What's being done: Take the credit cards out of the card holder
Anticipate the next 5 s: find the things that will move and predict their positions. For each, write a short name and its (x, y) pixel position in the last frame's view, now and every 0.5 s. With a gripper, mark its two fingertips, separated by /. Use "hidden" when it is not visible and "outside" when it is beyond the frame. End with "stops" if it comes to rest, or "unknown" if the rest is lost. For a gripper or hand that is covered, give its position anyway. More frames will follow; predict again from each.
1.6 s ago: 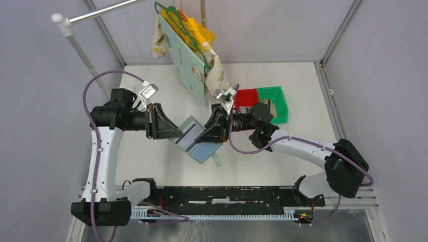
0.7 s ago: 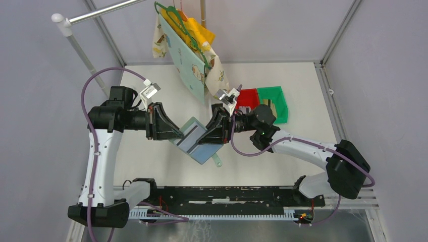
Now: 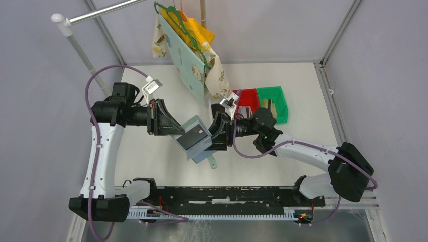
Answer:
black credit card: (192, 137) (191, 134) (190, 131) (188, 130) (188, 128) (188, 126) (188, 125) (188, 124) (187, 126) (186, 129) (185, 132)
robot's left gripper: (185, 130)/(185, 131) (183, 128)/(183, 128) (183, 128)/(183, 134) (185, 131)/(183, 137) (185, 133)/(184, 134) (185, 130)/(184, 131) (184, 128)/(184, 129) (184, 128)/(183, 129) (184, 130)/(184, 131) (184, 130)/(184, 135) (185, 136)/(185, 142)
robot's right gripper: (201, 148)/(198, 142) (200, 143)/(200, 142) (200, 143)/(200, 143) (197, 141)/(197, 140) (196, 141)/(195, 140) (199, 144)/(198, 139) (217, 133)/(219, 121) (202, 127)/(202, 115) (194, 124)/(193, 122) (193, 126)/(193, 126) (188, 128)/(188, 128)

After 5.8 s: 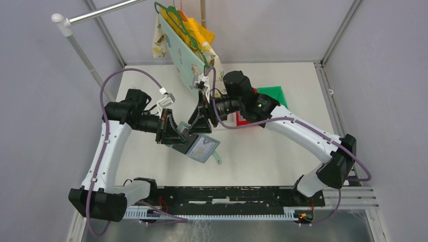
pale green card holder: (195, 142) (190, 126) (188, 122) (188, 122) (188, 124) (188, 123) (188, 122) (188, 124) (188, 126) (187, 132) (188, 138)
black credit card: (185, 140) (182, 123) (181, 120) (181, 120) (181, 121) (181, 120) (181, 119) (181, 122) (181, 125) (181, 132) (183, 138)
robot's left gripper: (188, 140)/(188, 142) (186, 121)/(187, 122) (184, 119)/(185, 119) (185, 121)/(186, 121) (186, 121)/(187, 121) (185, 119)/(186, 119) (186, 119)/(187, 120) (186, 123)/(187, 123) (186, 125)/(187, 125) (185, 133)/(185, 134) (187, 138)/(187, 141)
robot's right gripper: (188, 131)/(189, 121) (203, 120)/(206, 106) (198, 131)/(200, 126) (189, 130)/(191, 128) (188, 128)/(187, 128) (188, 126)/(187, 126) (188, 125)/(188, 125) (190, 125)/(190, 124) (189, 125)/(190, 125) (187, 132)/(188, 132) (187, 126)/(187, 126)

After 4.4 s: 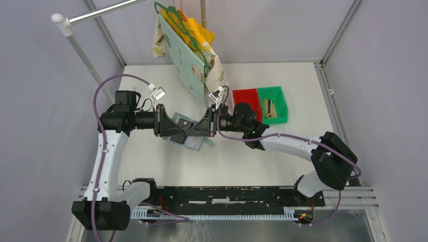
pale green card holder: (187, 132) (188, 137) (189, 142) (190, 143) (189, 145) (190, 142) (190, 137) (191, 134) stops
black credit card: (181, 131) (183, 137) (185, 142) (184, 143) (183, 146) (183, 143) (183, 138) (183, 135) stops
robot's left gripper: (185, 131)/(185, 132) (186, 136)/(186, 138) (188, 145)/(188, 145) (188, 144)/(187, 145) (186, 150)/(186, 150) (187, 145)/(187, 145) (186, 139)/(186, 146) (187, 144)/(186, 146) (187, 143)/(187, 145) stops
robot's right gripper: (187, 131)/(188, 131) (187, 130)/(187, 130) (188, 121)/(189, 121) (191, 112)/(195, 101) (184, 133)/(184, 118) (182, 135)/(182, 130) (183, 124)/(183, 124) (184, 125)/(184, 125) (184, 125)/(184, 125) (192, 119)/(193, 106) (202, 129)/(203, 121)

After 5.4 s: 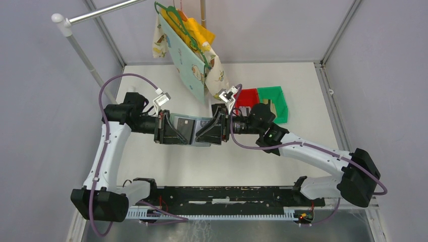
robot's right gripper: (196, 138)/(196, 134) (192, 139)/(192, 136) (192, 138)/(191, 136) (188, 135)/(188, 134) (188, 136)/(188, 136) (191, 140)/(191, 140) (193, 143)/(193, 140) (189, 139)/(189, 137) (188, 136)/(188, 136) (193, 140)/(193, 140) (194, 141)/(194, 140)

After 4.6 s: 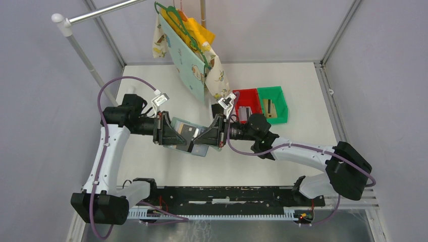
pale green card holder: (188, 137) (188, 136) (188, 136) (189, 137) (190, 136) (191, 135) (191, 134) (191, 134) (191, 133) (191, 128) (191, 123)
black credit card: (187, 138) (189, 139) (190, 139) (197, 141) (205, 131) (213, 121) (221, 112) stops
robot's left gripper: (187, 141)/(187, 142) (187, 141)/(187, 142) (187, 141)/(187, 142) (187, 141)/(187, 142) (187, 140)/(187, 141) (187, 139)/(187, 140) (187, 138)/(187, 139) (187, 138)/(187, 139) (187, 138)/(186, 139) (186, 131)/(186, 133) (186, 127)/(186, 128)
robot's right gripper: (194, 140)/(194, 140) (194, 141)/(194, 139) (192, 139)/(192, 138) (201, 140)/(201, 140) (227, 122)/(227, 122) (231, 107)/(231, 107) (222, 110)/(222, 110) (219, 113)/(220, 112) (221, 103)/(230, 100) (225, 134)/(230, 128) (210, 145)/(209, 136)

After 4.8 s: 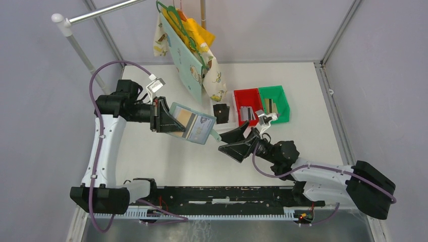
pale green card holder: (191, 123) (191, 123) (181, 128) (183, 144) (182, 149) (177, 147) (178, 134) (181, 122) (182, 125) (189, 132) (195, 139)
robot's left gripper: (186, 128)/(186, 129) (185, 126)/(185, 127) (182, 125)/(184, 136) (179, 132)/(182, 144) (181, 135)/(183, 146) (184, 143)/(184, 143) (186, 128)/(186, 128) (186, 114)/(186, 114) (186, 115)/(186, 115) (184, 122)/(186, 129) (187, 139)/(188, 144)
robot's right gripper: (218, 146)/(217, 135) (202, 138)/(200, 130) (190, 134)/(190, 134) (191, 149)/(191, 148) (190, 146)/(190, 146) (185, 145)/(185, 143) (206, 143)/(206, 125) (197, 129)/(199, 114) (190, 119)/(190, 118) (193, 121)/(193, 120) (195, 136)/(195, 135)

